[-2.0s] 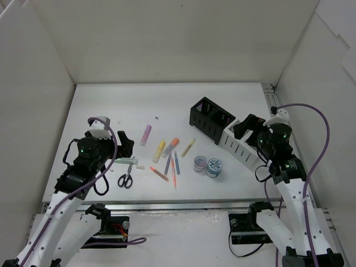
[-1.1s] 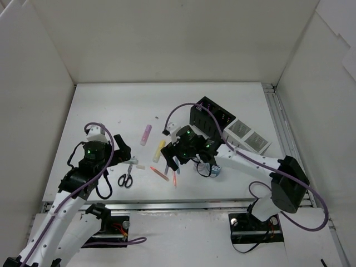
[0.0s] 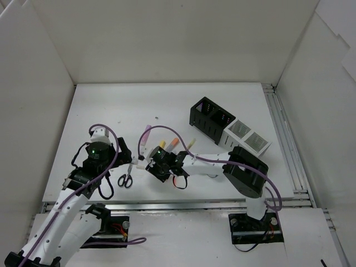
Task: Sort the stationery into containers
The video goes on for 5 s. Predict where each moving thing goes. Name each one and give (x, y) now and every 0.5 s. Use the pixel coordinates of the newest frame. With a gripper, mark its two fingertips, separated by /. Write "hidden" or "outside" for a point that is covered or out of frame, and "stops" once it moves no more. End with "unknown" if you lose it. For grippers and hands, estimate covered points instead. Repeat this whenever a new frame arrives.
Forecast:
orange pen with brownish barrel: hidden (154, 170) (185, 136) (204, 132) (207, 130) (207, 130) (208, 130) (209, 129) (208, 129) hidden (202, 119)
clear pen cap: (140, 167) (140, 167) (140, 167) (140, 167) (140, 167) hidden hidden hidden hidden hidden (173, 127)
robot's left gripper: (110, 156)/(130, 152) (116, 106)/(138, 113) (135, 99)/(145, 120) (154, 139)/(153, 156) (141, 161)/(142, 179) (141, 164)/(142, 176) (142, 169)/(143, 173) (145, 172)/(145, 173) (151, 161)/(151, 161) (164, 103)/(164, 104) (177, 123)/(177, 123)
robot's right gripper: (157, 177)/(159, 174) (155, 172)/(156, 171) (186, 138)/(187, 138) (205, 136)/(206, 136) (207, 138)/(208, 138) (208, 137)/(209, 136) (209, 136)/(210, 136) (212, 135)/(213, 135) (213, 136)/(213, 135) (208, 129)/(209, 128) (206, 119)/(206, 118)

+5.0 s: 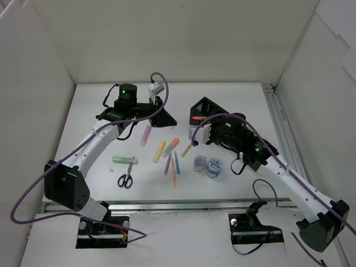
orange pen with brownish barrel: (202, 118) (191, 136) (188, 147) (185, 150) (184, 152) (182, 154) (184, 155) (181, 164) (178, 163) (177, 135) (192, 100)
clear pen cap: (173, 127) (172, 159) (173, 161) (173, 162) (173, 162) (175, 162) (179, 162) (179, 170) (174, 166) (172, 131) (190, 92)
robot's left gripper: (177, 123)/(177, 123) (177, 156)/(177, 156) (177, 158)/(177, 158) (177, 159)/(178, 159) (178, 159)/(178, 160) (179, 160)/(179, 160) (183, 157)/(184, 157) (196, 114)/(196, 114) (180, 122)/(188, 129) (133, 120)/(149, 126) (121, 140)/(140, 140)
robot's right gripper: (206, 119)/(206, 118) (194, 135)/(194, 134) (190, 145)/(190, 145) (188, 148)/(187, 148) (186, 150)/(185, 149) (183, 153)/(183, 152) (186, 152)/(185, 151) (178, 176)/(178, 176) (175, 164)/(174, 163) (175, 138)/(175, 137) (192, 101)/(192, 101)

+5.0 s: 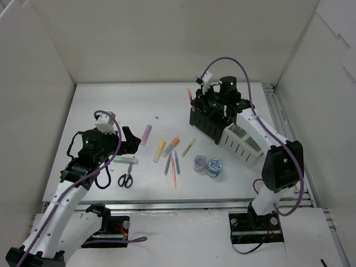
orange pen with brownish barrel: (191, 100) (199, 96) (203, 102) (204, 107) (206, 107) (206, 107) (206, 107) (206, 107) (206, 107) hidden hidden
clear pen cap: (189, 92) (197, 87) (203, 95) hidden (205, 101) (205, 101) (205, 101) (205, 101) (205, 101) hidden hidden
blue pen: (177, 163) (177, 163) (177, 163) (177, 163) (177, 163) (177, 163) (178, 162) hidden hidden hidden (202, 106)
robot's left gripper: (122, 140)/(140, 140) (120, 140)/(138, 140) (119, 141)/(138, 141) (118, 141)/(137, 140) (116, 145)/(135, 142) (111, 155)/(130, 149) (114, 156)/(132, 151) (116, 156)/(135, 152) (123, 153)/(141, 152) (136, 152)/(153, 153) (149, 154)/(166, 158)
robot's right gripper: (191, 103)/(191, 102) (199, 96)/(200, 96) (204, 107)/(205, 106) (202, 106)/(209, 101) (192, 93)/(209, 83) (172, 144)/(188, 136) (176, 164)/(184, 161) (177, 163)/(179, 162) (174, 146)/(175, 146) (198, 98)/(198, 98) (201, 99)/(203, 98)

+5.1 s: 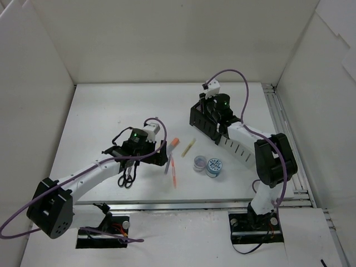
purple pen: (168, 164) (168, 164) hidden hidden (166, 146) (168, 140) (170, 137) (187, 120) (211, 104) (207, 107) hidden
slim bright orange pen: (174, 172) (174, 172) (174, 172) (176, 172) (179, 172) stops
robot's left gripper: (151, 155)/(168, 159) (160, 162)/(172, 166) (164, 167)/(169, 169) (166, 166)/(167, 166) (164, 155)/(165, 155) (166, 146)/(166, 146) (166, 144)/(169, 145) (155, 138)/(173, 147) (156, 146)/(174, 154) (164, 153)/(181, 160) (174, 156)/(190, 162)
robot's right gripper: (200, 100)/(204, 99) (202, 101)/(220, 97) (212, 108)/(232, 105) (212, 118)/(230, 115) (195, 126)/(209, 122) (166, 134)/(177, 131) (165, 132)/(166, 132) (187, 107)/(188, 107) (211, 93)/(212, 92) (205, 98)/(208, 98) (206, 106)/(224, 104)

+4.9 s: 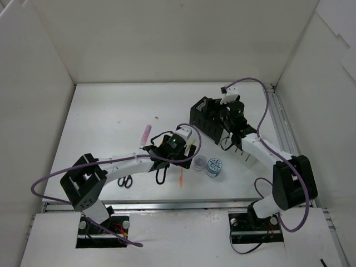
slim bright orange pen: (181, 172) (180, 172) (174, 169) (180, 145) (196, 95) (203, 91) hidden hidden (201, 105) stops
robot's left gripper: (174, 154)/(190, 161) (177, 164)/(183, 166) (178, 166)/(178, 166) (179, 143)/(179, 143) (196, 80)/(196, 80) (210, 81)/(210, 81) (204, 92)/(204, 92) (197, 98)/(207, 102) (163, 104)/(180, 110) (120, 151)/(139, 148) (114, 160)/(133, 156)
robot's right gripper: (204, 107)/(221, 105) (224, 112)/(244, 114) (230, 119)/(250, 123) (226, 123)/(246, 124) (230, 122)/(250, 123) (234, 122)/(254, 124) (232, 122)/(252, 124) (229, 123)/(248, 124) (201, 127)/(219, 122) (181, 139)/(196, 135) (183, 143)/(188, 142)

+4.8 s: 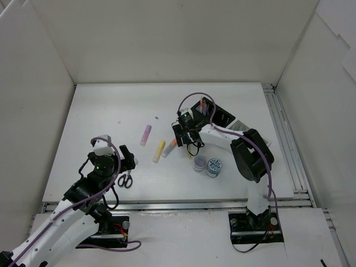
slim yellow pen: (188, 149) (188, 149) hidden hidden hidden (201, 109) (201, 109) (201, 109) (201, 109) hidden hidden
orange-capped highlighter: (170, 147) (170, 147) (170, 147) (170, 147) (170, 147) (170, 147) (170, 147) (171, 147) (177, 141) (204, 108) (217, 101)
robot's left gripper: (113, 159)/(133, 155) (112, 158)/(132, 154) (115, 155)/(135, 152) (121, 147)/(141, 146) (127, 146)/(146, 146) (158, 138)/(173, 147) (174, 140)/(184, 149) (175, 144)/(178, 146) (180, 142)/(182, 144) (209, 98)/(211, 100) (225, 99)/(227, 101)
robot's right gripper: (181, 143)/(192, 140) (185, 143)/(186, 143) (183, 107)/(184, 106) (198, 90)/(199, 90) (194, 100)/(205, 95) (202, 102)/(219, 98) (227, 121)/(247, 122) (228, 125)/(249, 127) (233, 126)/(254, 129) (244, 129)/(264, 135) (247, 129)/(267, 135)

